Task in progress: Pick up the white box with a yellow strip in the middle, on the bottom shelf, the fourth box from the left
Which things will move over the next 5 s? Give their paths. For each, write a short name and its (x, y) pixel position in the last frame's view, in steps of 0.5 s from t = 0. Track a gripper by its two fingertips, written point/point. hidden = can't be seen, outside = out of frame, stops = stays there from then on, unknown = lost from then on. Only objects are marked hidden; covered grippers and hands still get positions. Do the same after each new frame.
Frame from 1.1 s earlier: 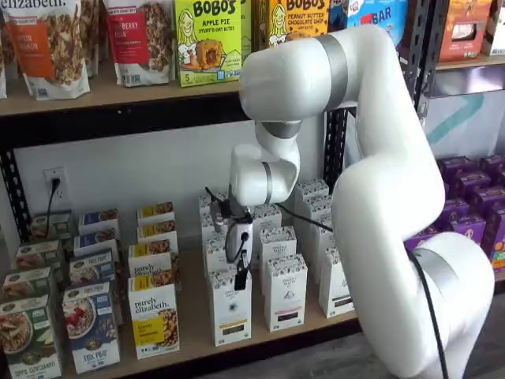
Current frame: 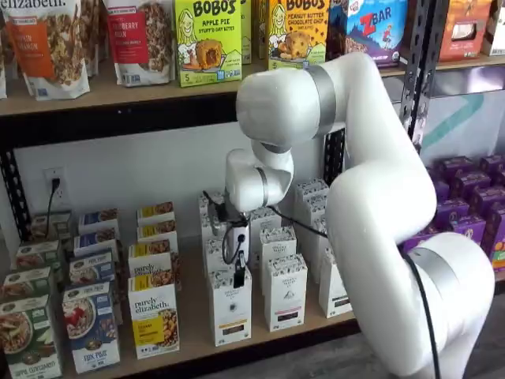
white box with yellow strip: (230, 306) (230, 306) (230, 306) (230, 306) (230, 306) (230, 306) (232, 306) (235, 308) (237, 312) (241, 313) (245, 314)
gripper: (238, 283)/(231, 260) (240, 287)/(233, 264) (242, 291)/(235, 268) (241, 294)/(234, 271) (239, 295)/(233, 275) (239, 295)/(234, 276) (239, 291)/(235, 278) (243, 291)/(239, 278) (245, 296)/(241, 282) (249, 297)/(244, 283) (254, 294)/(248, 279)

